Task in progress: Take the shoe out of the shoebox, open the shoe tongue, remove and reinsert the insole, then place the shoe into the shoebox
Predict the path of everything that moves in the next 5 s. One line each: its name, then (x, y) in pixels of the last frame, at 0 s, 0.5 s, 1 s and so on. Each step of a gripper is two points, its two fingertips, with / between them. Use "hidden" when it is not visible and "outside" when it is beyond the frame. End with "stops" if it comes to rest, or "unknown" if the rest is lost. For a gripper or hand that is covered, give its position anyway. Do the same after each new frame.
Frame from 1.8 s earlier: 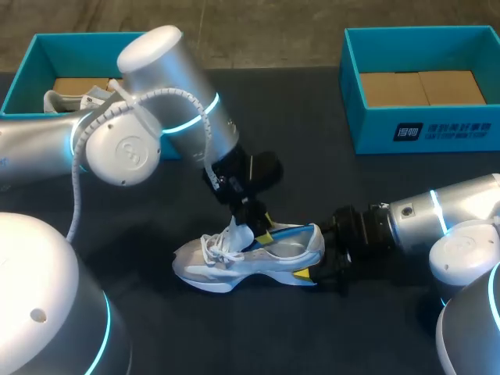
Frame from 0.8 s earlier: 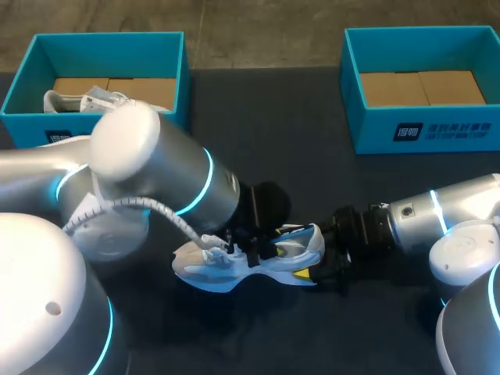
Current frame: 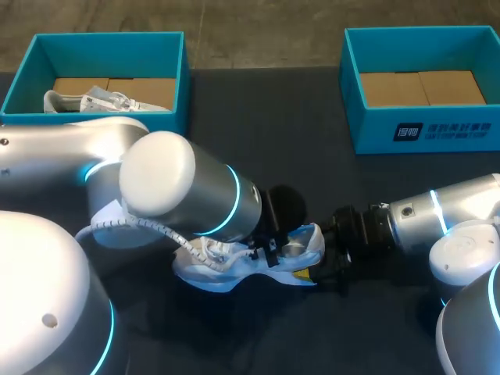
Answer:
blue and black insole: (252, 249) (256, 241) (258, 244) (258, 243) (258, 242) (258, 241) (259, 240) (267, 235) (278, 221) (292, 205) (299, 198)
robot's left gripper: (286, 235)/(287, 238) (290, 223)/(291, 225) (288, 219)/(293, 235) (285, 224)/(290, 238) (290, 229)/(293, 235) (291, 229)/(293, 235) (294, 231)/(295, 234) (301, 223)/(302, 226) (310, 214)/(311, 216) (321, 187)/(321, 188) (332, 181)/(332, 182)

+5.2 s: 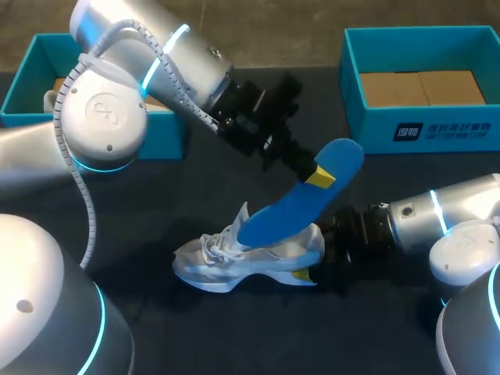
blue and black insole: (299, 197) (291, 171) (282, 146) (269, 142) (255, 119) (234, 126) (225, 130) stops
robot's left gripper: (332, 181)/(331, 182) (335, 144)/(335, 145) (301, 102)/(301, 103) (286, 97)/(286, 98) (268, 70)/(267, 71) (244, 81)/(243, 82) (238, 87)/(238, 88) stops
robot's right gripper: (293, 274)/(291, 243) (293, 274)/(291, 243) (293, 274)/(291, 243) (293, 274)/(291, 243) (293, 274)/(291, 243) (293, 274)/(291, 243) (294, 274)/(292, 243) (296, 274)/(295, 238) (309, 272)/(306, 235) (311, 266)/(308, 229) (302, 266)/(299, 229)

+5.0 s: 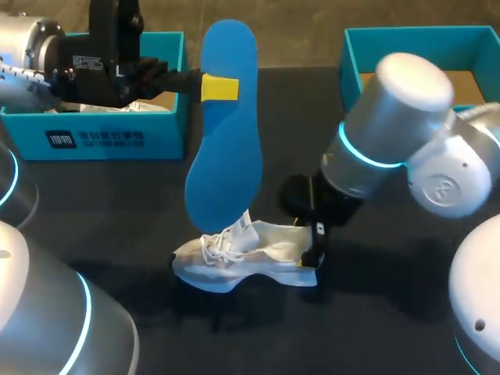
white sneaker: (248, 259) (248, 259) (248, 259) (248, 259) (248, 259) (248, 259) (249, 256) (249, 251) (252, 238) (254, 235) (265, 239)
robot's right gripper: (302, 266)/(299, 229) (297, 266)/(295, 228) (294, 263)/(292, 225) (292, 245)/(287, 207) (279, 245)/(274, 208) (277, 250)/(272, 217) (275, 238)/(274, 229) (276, 232)/(276, 231) (283, 225)/(283, 224) (287, 226)/(287, 225) (294, 244)/(295, 243)

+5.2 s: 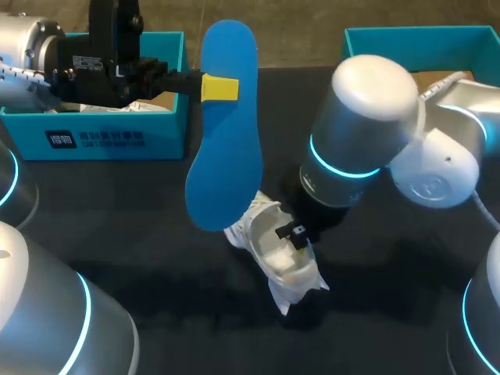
white sneaker: (270, 241) (279, 238) (285, 243) (283, 246) stops
robot's right gripper: (298, 250)/(300, 249) (304, 250)/(306, 250) (304, 258)/(306, 258) (302, 261)/(303, 261) (301, 261)/(303, 261) (294, 260)/(307, 262) (280, 242)/(320, 250) (303, 227)/(340, 236) (309, 200)/(339, 219) (333, 182)/(351, 207) (335, 173)/(346, 201)

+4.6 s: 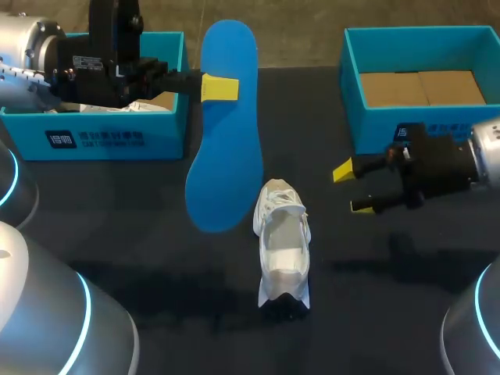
blue and black insole: (225, 130) (225, 130) (231, 117) (236, 104) (241, 96) (242, 110) (243, 123) (249, 138) (255, 152) (269, 167) (284, 174)
robot's left gripper: (238, 88)/(238, 88) (238, 88)/(238, 89) (223, 68)/(222, 70) (243, 83)/(243, 86) (245, 86)/(245, 90) (243, 124)/(244, 127) (244, 133)/(245, 135) (253, 163)/(254, 165) (256, 169)/(257, 170) (274, 192)/(274, 193) (292, 197)/(292, 198)
robot's right gripper: (335, 180)/(351, 206) (335, 173)/(345, 201) (334, 172)/(345, 201) (334, 172)/(345, 201) (335, 166)/(343, 194) (340, 159)/(344, 188) (340, 159)/(344, 188) (340, 159)/(343, 188) (340, 159)/(343, 188) (326, 153)/(330, 181) (314, 152)/(318, 180)

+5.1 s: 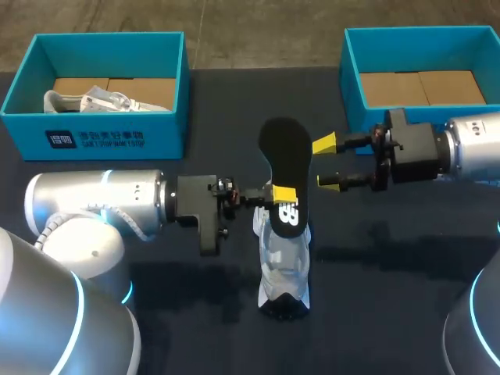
blue and black insole: (287, 175) (288, 174) (289, 174) (289, 173) (289, 172) (291, 173) (295, 177) (296, 180) stops
robot's left gripper: (295, 196)/(295, 197) (298, 195)/(298, 196) (298, 195)/(298, 195) (298, 195)/(298, 195) (298, 195)/(298, 195) (298, 191)/(297, 198) (282, 179)/(278, 200) (255, 163)/(243, 188) (239, 144)/(214, 167) (241, 136)/(209, 160) (269, 114)/(226, 137)
robot's right gripper: (313, 151)/(317, 180) (304, 152)/(310, 181) (295, 157)/(301, 174) (291, 157)/(295, 172) (290, 161)/(291, 168) (290, 164)/(290, 166) (296, 168)/(296, 169) (298, 175)/(298, 176) stops

